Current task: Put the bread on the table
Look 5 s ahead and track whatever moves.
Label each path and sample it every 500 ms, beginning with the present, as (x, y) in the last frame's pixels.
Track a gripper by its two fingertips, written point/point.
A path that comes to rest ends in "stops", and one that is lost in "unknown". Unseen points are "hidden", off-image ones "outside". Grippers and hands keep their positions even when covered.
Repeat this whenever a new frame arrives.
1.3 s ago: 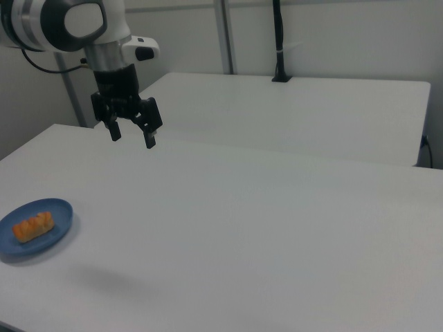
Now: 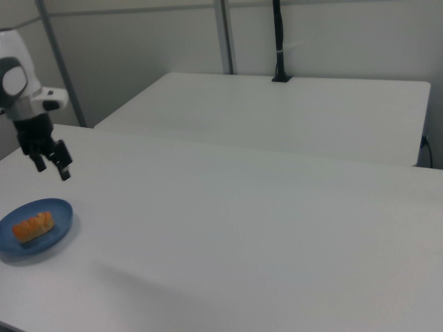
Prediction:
bread roll: (33, 227) (33, 227) (33, 227) (33, 227) (37, 220) (45, 197) (53, 173) (67, 170) (83, 174) (96, 178) (96, 178)
gripper: (67, 179)/(44, 171) (39, 207)/(22, 195) (37, 224)/(22, 211) (40, 233)/(27, 220) (38, 232)/(30, 224) (36, 219)/(31, 216) (52, 177)/(47, 175) (85, 162)/(78, 160) (97, 172)/(89, 170) (105, 176)/(84, 173) (107, 161)/(83, 157)

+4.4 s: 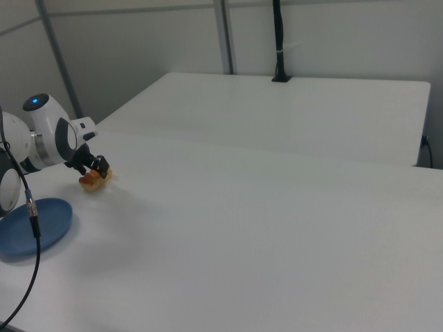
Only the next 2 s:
gripper: (103, 177)/(86, 174) (106, 167)/(82, 163) (120, 142)/(96, 139) (129, 140)/(99, 138) (133, 144)/(101, 141)

